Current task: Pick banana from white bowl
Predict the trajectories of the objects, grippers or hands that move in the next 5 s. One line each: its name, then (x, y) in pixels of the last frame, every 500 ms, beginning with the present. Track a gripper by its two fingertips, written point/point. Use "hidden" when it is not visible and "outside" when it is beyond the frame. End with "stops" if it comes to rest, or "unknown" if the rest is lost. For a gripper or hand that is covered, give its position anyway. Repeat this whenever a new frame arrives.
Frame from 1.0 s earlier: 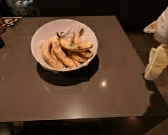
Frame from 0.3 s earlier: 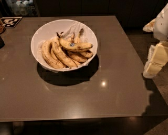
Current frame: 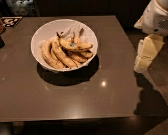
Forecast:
robot gripper: (139, 71)/(138, 62) (123, 64)/(122, 56) (115, 62)/(114, 54) (97, 61)/(96, 52) (87, 58)/(87, 49) (82, 54)/(82, 46) (78, 53)/(79, 45) (75, 54)/(76, 45) (71, 56)/(74, 46) (76, 54)/(78, 46) (78, 52)/(79, 45)

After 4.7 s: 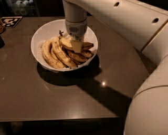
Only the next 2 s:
banana with blue sticker: (75, 45) (76, 44) (79, 41) (83, 38) (87, 34)
robot gripper: (77, 52)/(78, 46) (78, 51)/(79, 45) (82, 49)/(83, 43) (88, 47)/(88, 39) (94, 44)/(94, 35)

